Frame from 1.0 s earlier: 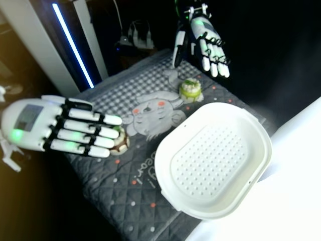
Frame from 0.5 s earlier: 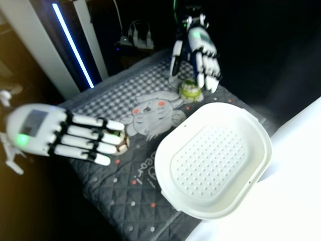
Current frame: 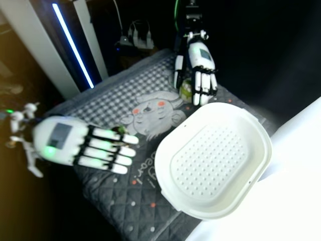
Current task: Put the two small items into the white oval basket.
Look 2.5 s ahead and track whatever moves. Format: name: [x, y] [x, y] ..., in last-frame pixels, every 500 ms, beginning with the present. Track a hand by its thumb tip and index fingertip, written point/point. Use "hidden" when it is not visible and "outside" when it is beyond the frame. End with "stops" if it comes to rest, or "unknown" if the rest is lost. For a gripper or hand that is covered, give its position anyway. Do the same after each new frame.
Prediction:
green toy cake: [191, 91] [193, 80] [207, 79] [220, 106] [215, 129] [215, 131]
chocolate toy cake: [116, 141] [120, 132] [145, 132] [172, 150] [178, 160] [176, 161]
left robot hand: [104, 134]/[138, 141] [112, 125]/[131, 133] [137, 122]/[158, 131] [165, 137]/[195, 153] [166, 136]/[211, 148] [144, 97]/[188, 96]
right robot hand: [177, 88]/[196, 104] [181, 82]/[196, 86] [194, 84]/[217, 85] [205, 106]/[245, 115] [199, 107]/[258, 129] [199, 68]/[281, 80]

